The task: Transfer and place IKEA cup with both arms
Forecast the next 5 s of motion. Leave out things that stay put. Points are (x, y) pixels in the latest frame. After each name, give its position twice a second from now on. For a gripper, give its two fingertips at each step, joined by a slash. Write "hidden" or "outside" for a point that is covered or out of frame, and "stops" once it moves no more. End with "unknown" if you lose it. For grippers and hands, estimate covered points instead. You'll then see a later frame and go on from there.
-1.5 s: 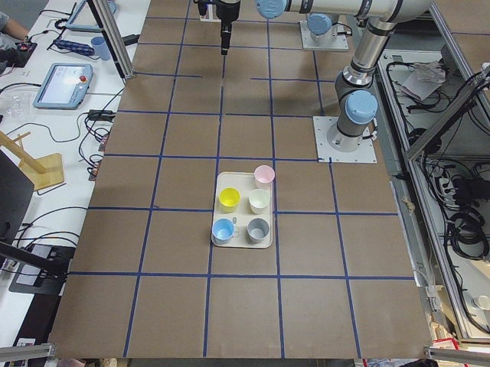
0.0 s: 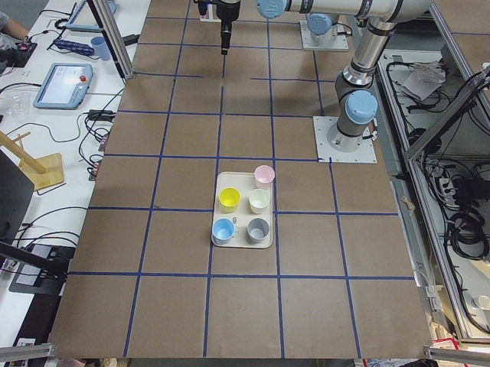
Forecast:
robot's left gripper: (224, 55)/(224, 39) (224, 55)/(225, 39) (224, 55)/(224, 39) (224, 55)/(224, 39) (224, 56)/(225, 37) (229, 48)/(226, 22) (229, 27)/(224, 1) (233, 10)/outside outside outside outside

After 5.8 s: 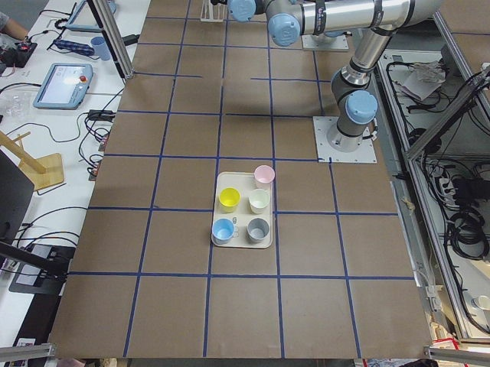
light blue cup: hidden hidden hidden (235, 31) (229, 69) (221, 123) (220, 161) (225, 173) (231, 175) (237, 177) (237, 177)
robot's left gripper: outside outside outside (235, 13)/(235, 12) (227, 67)/(227, 66) (220, 120)/(220, 119) (221, 160)/(221, 160) (227, 172)/(228, 171) (233, 172)/(233, 171) (233, 173)/(234, 167) (234, 163)/(237, 145)
robot's right gripper: outside outside outside outside outside (242, 0)/outside outside stops

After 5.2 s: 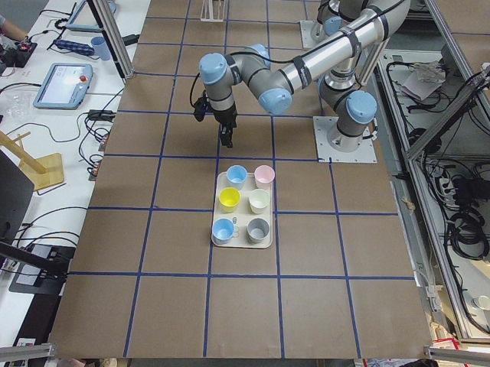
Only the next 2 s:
robot's left gripper: (231, 147)/(234, 128) (224, 95)/(226, 78) (231, 62)/(232, 47) (230, 54)/(232, 40) (230, 54)/(232, 39)

